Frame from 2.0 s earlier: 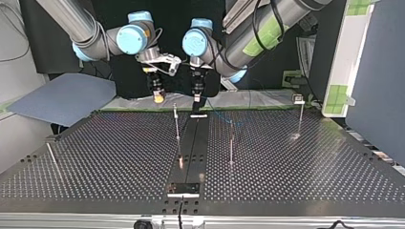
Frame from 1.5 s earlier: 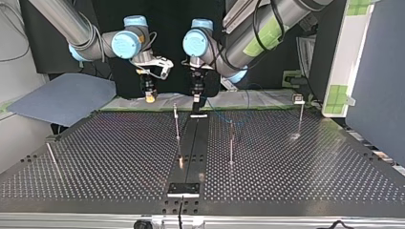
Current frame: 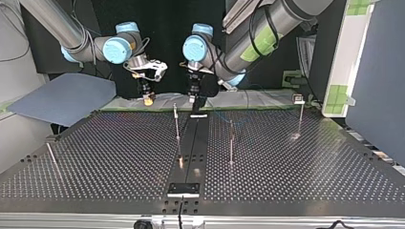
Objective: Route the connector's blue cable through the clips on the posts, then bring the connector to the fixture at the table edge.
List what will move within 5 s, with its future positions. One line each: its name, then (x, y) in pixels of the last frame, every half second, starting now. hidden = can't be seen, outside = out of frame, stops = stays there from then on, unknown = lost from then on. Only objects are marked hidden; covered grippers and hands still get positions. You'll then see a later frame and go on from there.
small cable connector: (151, 99) (151, 99) (148, 100) (145, 101) (144, 102) (142, 103) (140, 105) (140, 106) (140, 108) (139, 109) (138, 110)
robot's left gripper: (192, 101) (192, 100) (192, 102) (192, 103) (191, 106) (192, 109) (193, 110) (193, 110) (193, 111) (192, 114) (193, 115)
robot's right gripper: (150, 100) (150, 100) (147, 101) (144, 102) (143, 103) (141, 104) (139, 105) (139, 107) (140, 108) (139, 110) (138, 111)

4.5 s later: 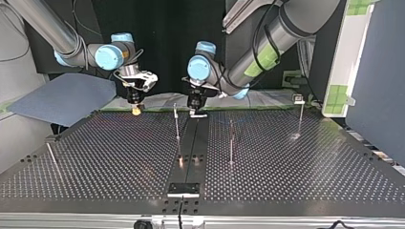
blue cable: (216, 120) (216, 121) (216, 121) (216, 122) (215, 123) (215, 124) (215, 125) (215, 126) stops
small cable connector: (139, 109) (138, 110) (138, 111) (136, 113) (134, 116) (131, 119) (132, 121) (135, 123) (135, 125) stops
robot's left gripper: (192, 114) (193, 115) (194, 115) (194, 123) (197, 125) (198, 128) (198, 129) (198, 132) stops
robot's right gripper: (139, 110) (138, 111) (137, 111) (137, 113) (136, 115) (130, 120) (132, 122) (135, 124) (135, 126) stops

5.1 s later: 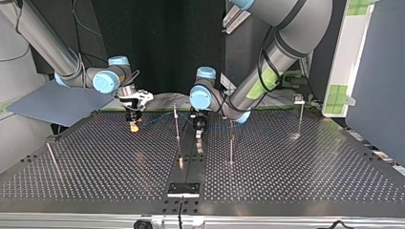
blue cable: (215, 129) (215, 130) (215, 131) (215, 129) (216, 125) (218, 121) stops
robot's left gripper: (199, 133) (199, 133) (198, 128) (197, 126) (198, 115) (201, 101) (194, 102) (190, 99) (177, 95) (184, 96) (190, 96)

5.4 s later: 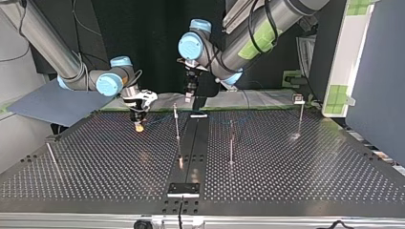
blue cable: (220, 121) (220, 121) (220, 121) (220, 121) (220, 121) (220, 121) (220, 121) (220, 121) (217, 121) (209, 120) (198, 117)
small cable connector: (142, 126) (142, 126) (143, 126) (143, 126) (143, 126) (143, 126) (143, 125) (143, 125) (136, 127) (118, 128) (94, 127)
robot's left gripper: (189, 98) (189, 98) (190, 95) (193, 89) (200, 80) (202, 74) (205, 69) (216, 60) (222, 55) stops
robot's right gripper: (142, 126) (142, 126) (143, 126) (142, 126) (143, 126) (143, 126) (144, 125) (144, 125) (137, 127) (118, 132) (95, 127)

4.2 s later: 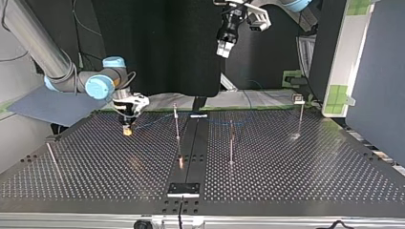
blue cable: (215, 121) (205, 119) (191, 115) (177, 110) (172, 108) (176, 110) (181, 112) (186, 116) (186, 116) (183, 112) (183, 112)
small cable connector: (131, 129) (110, 127) (80, 128) (47, 130) (32, 131) (39, 130) (45, 129) (54, 128) (55, 128) (48, 127) (49, 128)
robot's right gripper: (131, 129) (109, 130) (82, 128) (44, 131) (30, 126) (33, 125) (43, 128) (55, 128) (57, 129) (44, 127) (48, 128)

